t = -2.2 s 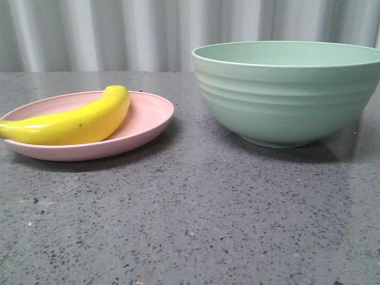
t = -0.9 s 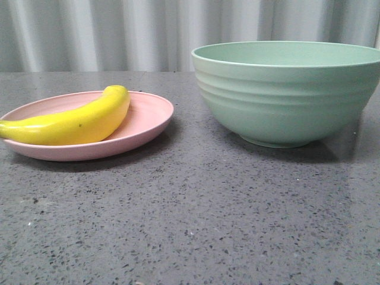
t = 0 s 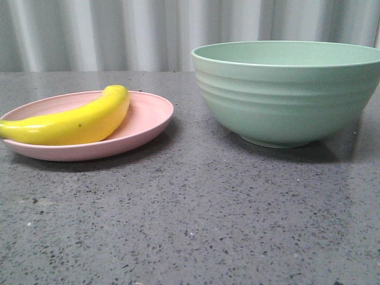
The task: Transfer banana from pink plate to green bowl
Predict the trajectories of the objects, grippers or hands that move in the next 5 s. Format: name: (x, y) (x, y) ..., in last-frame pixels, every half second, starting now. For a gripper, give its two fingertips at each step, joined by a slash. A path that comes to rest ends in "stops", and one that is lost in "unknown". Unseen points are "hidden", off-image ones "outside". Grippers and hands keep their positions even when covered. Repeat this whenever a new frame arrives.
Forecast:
yellow banana: (74, 121) (74, 121) (74, 121) (74, 121) (74, 121) (74, 121) (74, 121) (73, 121) (87, 109) (127, 78) (167, 48)
left black gripper: outside outside outside outside outside outside (91, 125)/(49, 116) (98, 139)/(63, 126) (115, 125)/(85, 112) (166, 92)/(131, 78) (216, 59)/(177, 45)

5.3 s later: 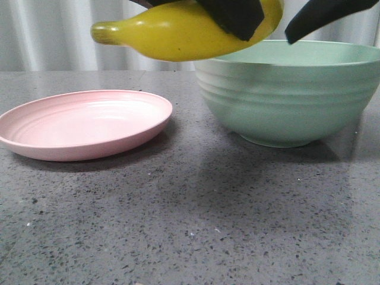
yellow banana: (191, 30) (222, 30) (253, 31) (291, 46) (300, 67) (297, 73) stops
right black gripper: (289, 42)/(255, 9) outside outside (347, 16)/(272, 11) outside outside outside outside outside outside outside

